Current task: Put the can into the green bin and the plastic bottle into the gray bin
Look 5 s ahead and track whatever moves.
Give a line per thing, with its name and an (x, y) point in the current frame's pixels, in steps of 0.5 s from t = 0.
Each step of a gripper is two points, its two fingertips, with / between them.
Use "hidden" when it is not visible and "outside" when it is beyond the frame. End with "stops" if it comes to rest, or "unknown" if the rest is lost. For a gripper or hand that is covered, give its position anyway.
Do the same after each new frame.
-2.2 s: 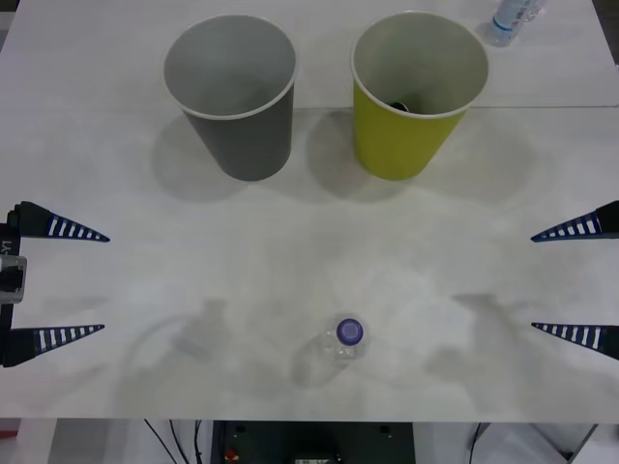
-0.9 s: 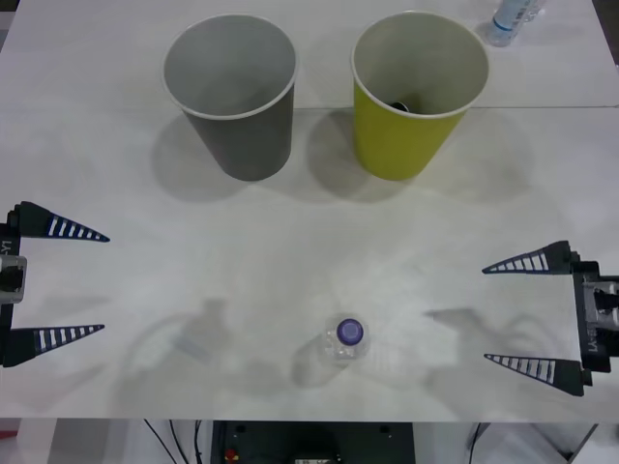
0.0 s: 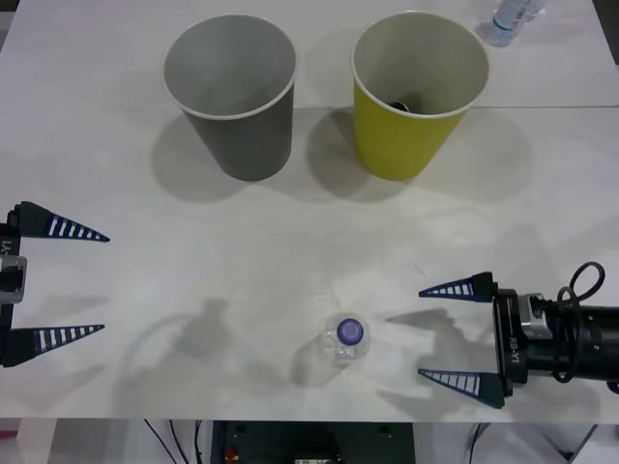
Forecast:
clear plastic bottle with purple cap: (344, 340) (344, 340) (344, 340) (344, 344) (344, 347) (355, 337) (365, 327) (375, 316) (386, 296) (391, 260) (386, 203)
robot's right gripper: (420, 369)/(420, 298) (384, 372)/(384, 302) (352, 382)/(354, 311) (324, 386)/(329, 315) (323, 365)/(326, 330) (323, 353)/(324, 345) (336, 346)/(336, 338) (356, 321)/(358, 313) (368, 303)/(372, 296) (373, 275)/(377, 269) (369, 220)/(372, 213)

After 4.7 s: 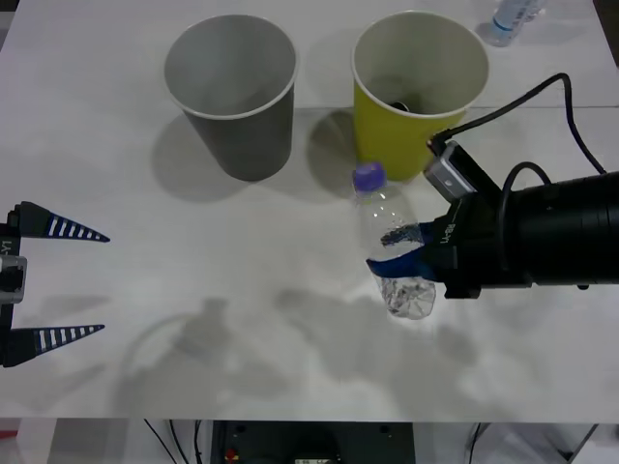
clear plastic bottle with purple cap: (392, 246) (381, 181) (335, 106) (274, 48) (243, 34) (223, 23) (249, 118) (256, 104) (241, 115) (230, 123) (231, 122)
robot's right gripper: (372, 258)/(376, 251) (366, 202)/(369, 195) (324, 128)/(328, 122) (261, 57)/(266, 51) (216, 23)/(222, 19) (205, 22)/(212, 18) (183, 35)/(224, 5) (223, 40)/(265, 6) (306, 98)/(331, 48) (392, 194)/(398, 123) (473, 271)/(466, 187)

